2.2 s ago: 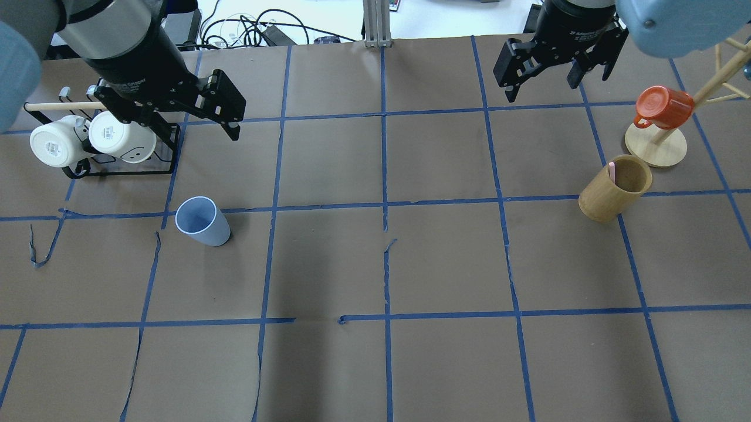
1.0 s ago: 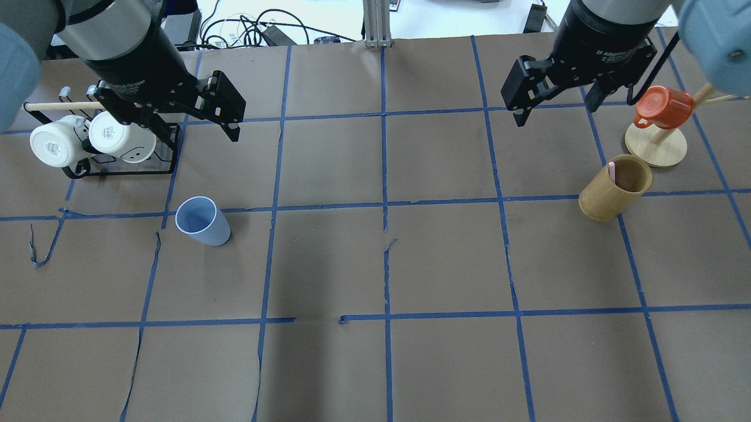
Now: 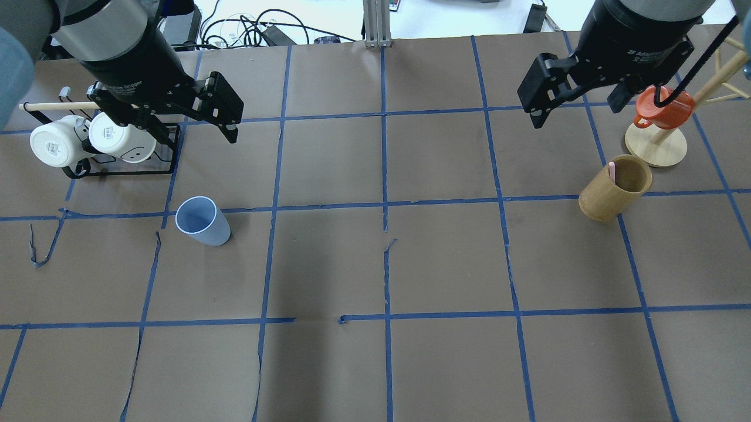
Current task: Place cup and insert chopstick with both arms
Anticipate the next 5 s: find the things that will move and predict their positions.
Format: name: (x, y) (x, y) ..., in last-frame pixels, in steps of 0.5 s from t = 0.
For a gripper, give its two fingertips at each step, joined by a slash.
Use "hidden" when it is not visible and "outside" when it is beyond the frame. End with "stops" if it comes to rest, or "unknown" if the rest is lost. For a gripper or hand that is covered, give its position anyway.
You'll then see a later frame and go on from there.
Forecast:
light blue cup: (203, 222) (203, 222) (203, 222) (203, 222) (203, 222) (203, 222) (203, 222) (212, 212) (226, 197) (279, 182) (335, 167)
robot's left gripper: (169, 138)/(232, 136) (168, 138)/(232, 136) (168, 139)/(231, 137) (172, 143)/(233, 141) (197, 192)/(249, 191) (191, 200)/(233, 201) (196, 214)/(235, 214) (213, 218)/(223, 218) (233, 192)/(235, 192) (311, 156)/(313, 155) (375, 145)/(378, 145)
robot's right gripper: (533, 124)/(603, 111) (538, 129)/(608, 116) (549, 123)/(614, 115) (581, 151)/(633, 133) (578, 181)/(608, 148) (592, 193)/(601, 150) (608, 189)/(601, 145) (605, 181)/(600, 156) (603, 167)/(602, 163) (611, 142)/(611, 138) (629, 76)/(630, 71)

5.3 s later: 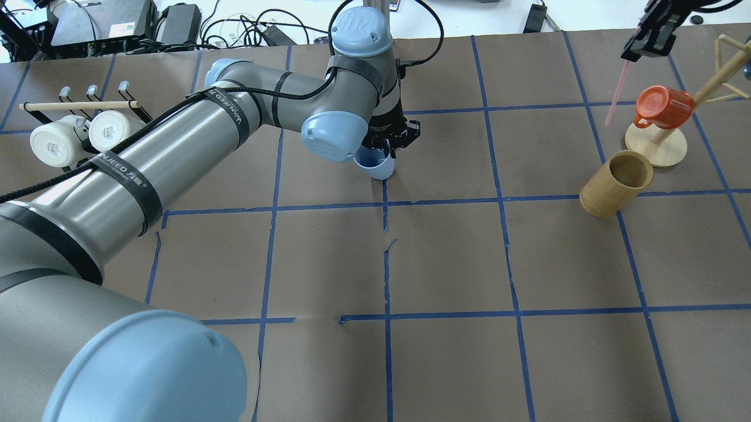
pink chopstick: (617, 91) (596, 98) (519, 111) (442, 118) (395, 115) (386, 120) (379, 138) (386, 141) (389, 155) stops
robot's left gripper: (385, 149)/(387, 149) (364, 133)/(395, 129) (284, 128)/(338, 127) (198, 146)/(260, 140) (179, 171)/(243, 165) (177, 172)/(241, 167) (177, 172)/(240, 166) (176, 171)/(239, 165) stops
robot's right gripper: (622, 59)/(624, 54) (597, 63)/(600, 60) (520, 74)/(524, 72) (426, 86)/(431, 84) (395, 82)/(400, 81) (386, 86)/(391, 85) (378, 109)/(383, 108) (384, 118)/(389, 117) (374, 95)/(401, 91) (440, 89)/(481, 82) (494, 112)/(541, 102)

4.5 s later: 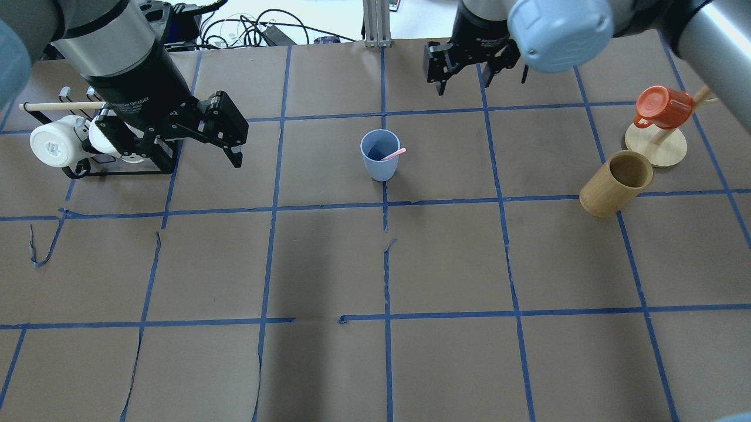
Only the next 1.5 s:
robot's right gripper: (436, 88)/(477, 82) (493, 111)/(540, 100) (504, 114)/(560, 103) (506, 109)/(565, 100)

